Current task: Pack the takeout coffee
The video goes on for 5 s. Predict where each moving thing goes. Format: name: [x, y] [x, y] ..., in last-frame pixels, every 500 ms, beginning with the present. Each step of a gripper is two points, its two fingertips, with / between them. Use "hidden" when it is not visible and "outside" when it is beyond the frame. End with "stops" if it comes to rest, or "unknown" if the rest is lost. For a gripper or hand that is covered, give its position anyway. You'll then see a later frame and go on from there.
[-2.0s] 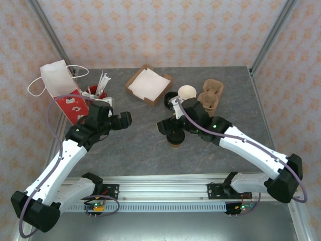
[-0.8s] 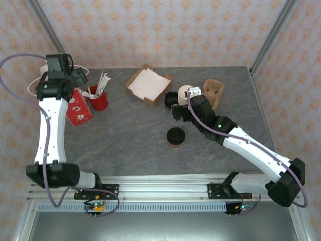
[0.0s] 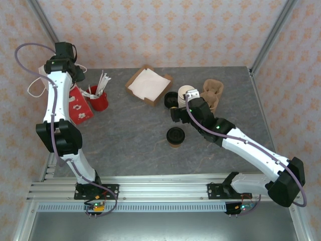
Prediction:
red and white paper bag: [68, 93] [64, 94] [55, 96] [36, 72] [132, 94] [137, 104] [134, 110] [132, 113] stops
robot's left gripper: [69, 80]/[76, 78] [73, 81]/[74, 80] [59, 86]/[60, 86] [54, 79]/[54, 79] [118, 97]/[118, 97] [137, 112]/[137, 112] [134, 112]/[134, 112] [136, 117]/[138, 118] [135, 114]/[146, 120] [133, 112]/[146, 119] [133, 112]/[146, 118]
robot's right gripper: [175, 108]/[194, 104] [173, 110]/[191, 105] [172, 111]/[190, 106] [172, 109]/[191, 104] [186, 103]/[205, 100] [196, 101]/[216, 101] [209, 97]/[226, 100] [209, 91]/[219, 94] [208, 91]/[217, 93] stops

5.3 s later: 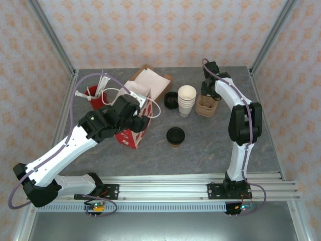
brown pulp cup carrier: [211, 94] [211, 91] [212, 86] [212, 97] [173, 127] [166, 136] [160, 145] [156, 150] stops
robot's left gripper: [133, 112]/[146, 118] [133, 112]/[145, 118] [132, 111]/[145, 117] [126, 103]/[142, 108] [112, 97]/[129, 98] [105, 95]/[122, 96] [105, 96]/[122, 96] [103, 96]/[121, 96] [104, 105]/[120, 105] [138, 138]/[149, 143] [153, 151]/[162, 156]
robot's right gripper: [207, 93]/[214, 94] [208, 92]/[213, 93] [211, 84]/[217, 86] [211, 95]/[218, 97] [171, 125]/[177, 124] [163, 139]/[169, 138] [158, 144]/[165, 143] [152, 149]/[160, 148] [151, 145]/[160, 144] [176, 110]/[190, 112] [197, 105]/[214, 108]

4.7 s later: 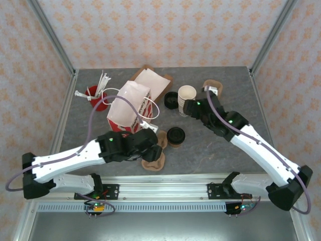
robot's left gripper: [147, 145]/[158, 150] [153, 151]/[162, 155] [152, 149]/[160, 152] [152, 149]/[160, 152] [152, 149]/[160, 150] [152, 149]/[160, 150] [151, 148]/[160, 150] [153, 147]/[161, 149] [153, 147]/[159, 148] [151, 146]/[157, 147] [149, 149]/[156, 151]
robot's right gripper: [188, 104]/[204, 107] [196, 107]/[212, 109] [196, 108]/[213, 109] [195, 109]/[212, 110] [195, 110]/[211, 111] [194, 110]/[211, 111] [193, 111]/[209, 112] [193, 111]/[209, 112] stops

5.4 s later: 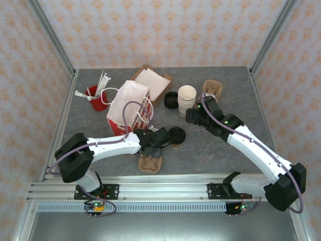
brown pulp cup carrier: [151, 152] [152, 152] [152, 152] [151, 151] [152, 146] [158, 135] [149, 111] [121, 94] [120, 91] [123, 94] [124, 98]
robot's left gripper: [148, 149]/[156, 152] [148, 149]/[157, 151] [149, 150]/[157, 151] [150, 150]/[156, 151] [150, 146]/[156, 148] [153, 138]/[158, 141] [152, 109]/[157, 112] [112, 90]/[118, 91] [118, 89]/[123, 91] [124, 91]/[129, 93] [124, 97]/[129, 98]
robot's right gripper: [190, 113]/[207, 114] [190, 113]/[206, 115] [190, 114]/[206, 115] [190, 114]/[206, 115] [190, 114]/[206, 115] [190, 109]/[206, 110] [199, 95]/[216, 99] [157, 93]/[169, 94] [146, 99]/[151, 99] [148, 102]/[150, 102] [149, 101]/[149, 101]

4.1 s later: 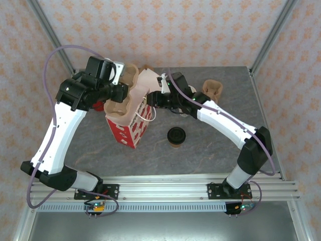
brown pulp cup carrier: [121, 90] [123, 95] [125, 99] [125, 100] [125, 100] [126, 98] [126, 100] [125, 103] [125, 104] stops
robot's left gripper: [119, 88]/[125, 90] [124, 94]/[129, 95] [124, 97]/[129, 99] [123, 99]/[128, 100] [123, 98]/[128, 100] [124, 96]/[128, 97] [124, 98]/[128, 99] [124, 101]/[128, 103] [125, 103]/[129, 104] stops
robot's right gripper: [147, 100]/[150, 100] [149, 101]/[150, 102] [149, 101]/[149, 101] [152, 101]/[152, 101] [151, 104]/[154, 104] [153, 106]/[153, 106] stops

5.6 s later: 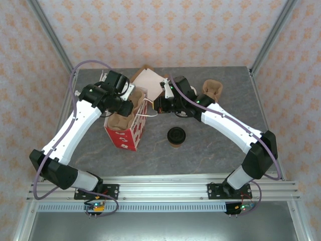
brown pulp cup carrier: [125, 110] [126, 111] [126, 113] [127, 117] [128, 120] hidden hidden hidden hidden hidden hidden
robot's left gripper: [125, 108]/[129, 109] [127, 109]/[130, 111] [126, 111]/[130, 112] [128, 115]/[132, 116] [129, 118]/[134, 119] [131, 121]/[135, 122] [132, 122]/[137, 123] [131, 122]/[137, 123] [130, 119]/[136, 120] [130, 120]/[135, 120] [129, 122]/[135, 123]
robot's right gripper: [154, 105]/[154, 105] [154, 105]/[154, 105] [154, 105]/[154, 105] [153, 104]/[155, 104] [153, 101]/[162, 100] [157, 101]/[168, 100] [157, 102]/[168, 100] stops

